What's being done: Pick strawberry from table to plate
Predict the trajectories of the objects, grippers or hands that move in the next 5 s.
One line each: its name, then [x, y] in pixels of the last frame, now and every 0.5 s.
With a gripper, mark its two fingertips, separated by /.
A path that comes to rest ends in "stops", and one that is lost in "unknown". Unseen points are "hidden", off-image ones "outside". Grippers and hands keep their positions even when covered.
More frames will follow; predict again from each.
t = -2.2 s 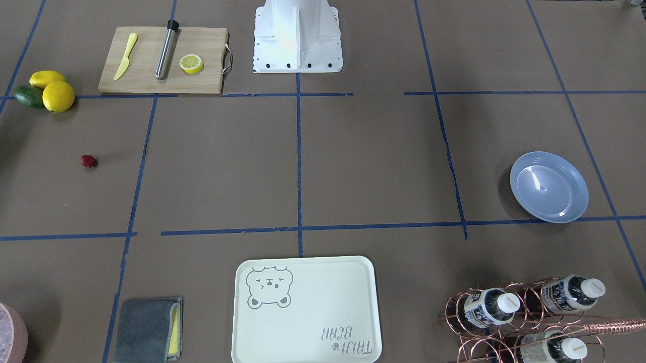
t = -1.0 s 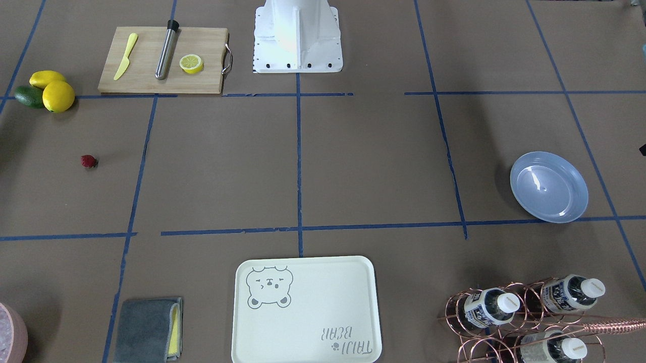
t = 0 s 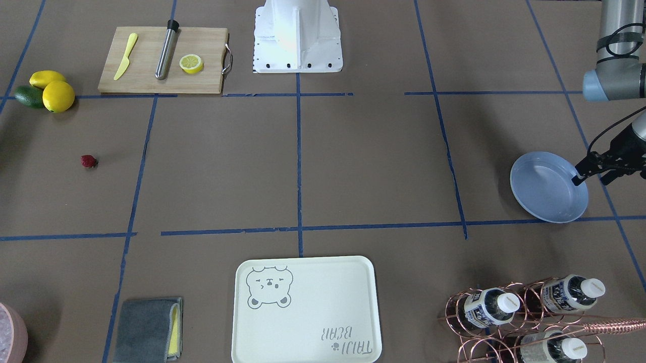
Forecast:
light blue plate: [549, 187] [549, 187] [549, 187] [549, 187] [546, 184] [521, 176] [439, 175] [356, 174] [316, 168] [295, 159] [295, 161]
robot's left gripper: [602, 183]/[574, 183] [591, 190]/[568, 189] [587, 189]/[570, 189] [586, 188]/[571, 188] [577, 187]/[575, 187] [576, 172]/[575, 172] [530, 174]/[529, 174] [398, 167]/[396, 167] [336, 156]/[335, 157] [332, 151]/[330, 151] [342, 150]/[326, 151]
robot's right gripper: outside outside outside outside outside outside outside outside outside [6, 158]/outside [17, 158]/outside

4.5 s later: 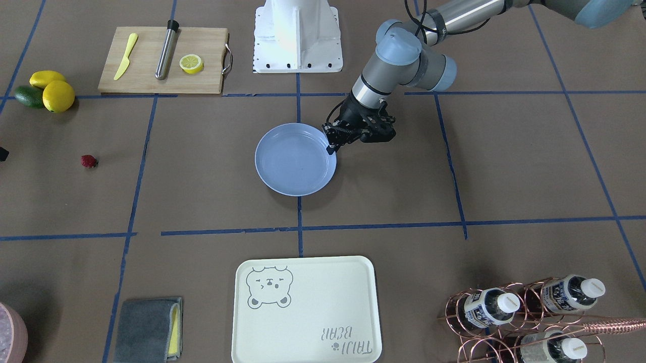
red strawberry: [89, 161] [89, 161] [89, 161] [89, 161] [89, 161] [89, 161] [94, 155] [103, 146] [170, 155] [239, 164] [296, 171]
robot's left gripper: [331, 151]/[330, 151] [342, 150]/[326, 151] [372, 148]/[340, 148] [412, 156]/[376, 157] [441, 160]/[404, 160] [449, 161]/[412, 162] [453, 160]/[416, 162] [516, 167]/[476, 167] [611, 168]/[565, 166] outside/[610, 169] outside/[619, 172]
robot's right gripper: [6, 158]/outside [17, 158]/outside [63, 160]/[28, 163] [96, 158]/[61, 160] [105, 160]/[71, 162] [101, 162]/[78, 164] [97, 162]/[85, 163] [111, 148]/[98, 150] [214, 148]/[201, 150] [277, 158]/[264, 160] [304, 173]/[292, 175]

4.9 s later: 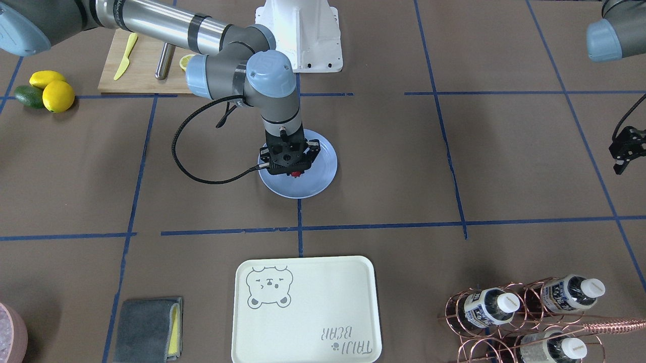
robot's left gripper: outside/[619, 172] outside/[619, 173] outside/[619, 176] outside/[629, 171] outside outside stops
robot's right gripper: [302, 173]/[289, 175] [313, 169]/[294, 172] [304, 151]/[268, 154] [211, 153]/[168, 159] [57, 158]/[6, 170] outside outside outside stops

